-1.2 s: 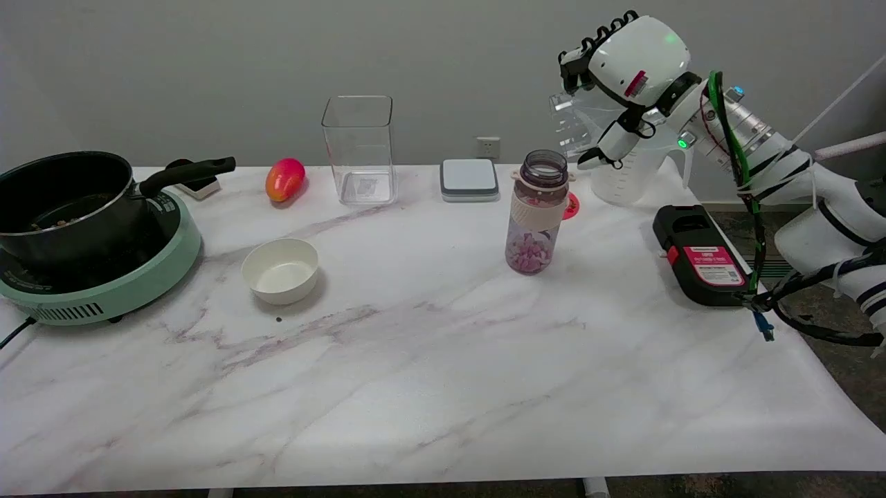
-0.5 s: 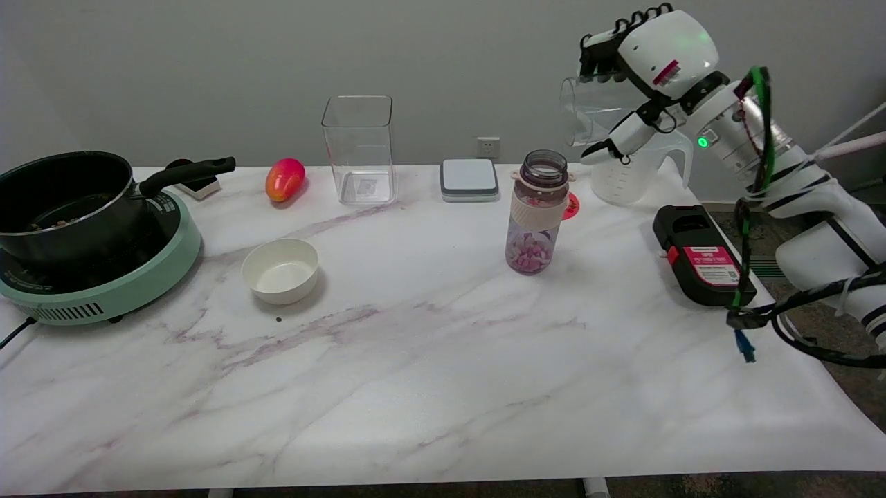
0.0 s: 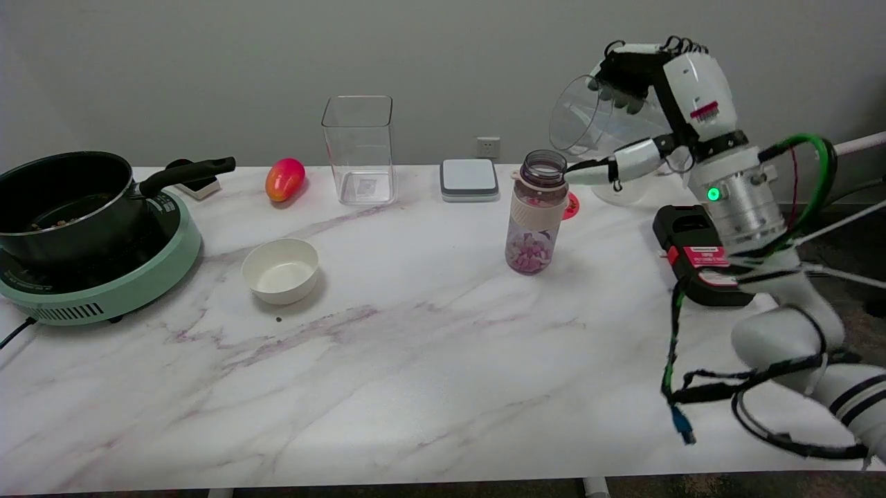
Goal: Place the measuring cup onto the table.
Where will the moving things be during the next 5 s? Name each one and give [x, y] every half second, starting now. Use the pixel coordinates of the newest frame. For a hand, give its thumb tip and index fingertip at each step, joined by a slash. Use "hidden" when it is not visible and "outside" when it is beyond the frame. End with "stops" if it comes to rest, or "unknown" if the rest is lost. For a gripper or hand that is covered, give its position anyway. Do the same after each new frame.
clear plastic measuring cup: [616, 130] [591, 187] [567, 245] [541, 291] [511, 294] [488, 297] [491, 303] [495, 307] [499, 312] [506, 315] [511, 314]
five-fingered robot hand: [566, 176]/[591, 87] [549, 224]/[572, 153] [532, 273]/[554, 219] [513, 312]/[531, 271] [491, 315]/[496, 270] [474, 318]/[468, 271] [476, 322]/[471, 277] [481, 320]/[475, 280] [486, 323]/[478, 281] [490, 335]/[480, 276] [493, 342]/[482, 270]

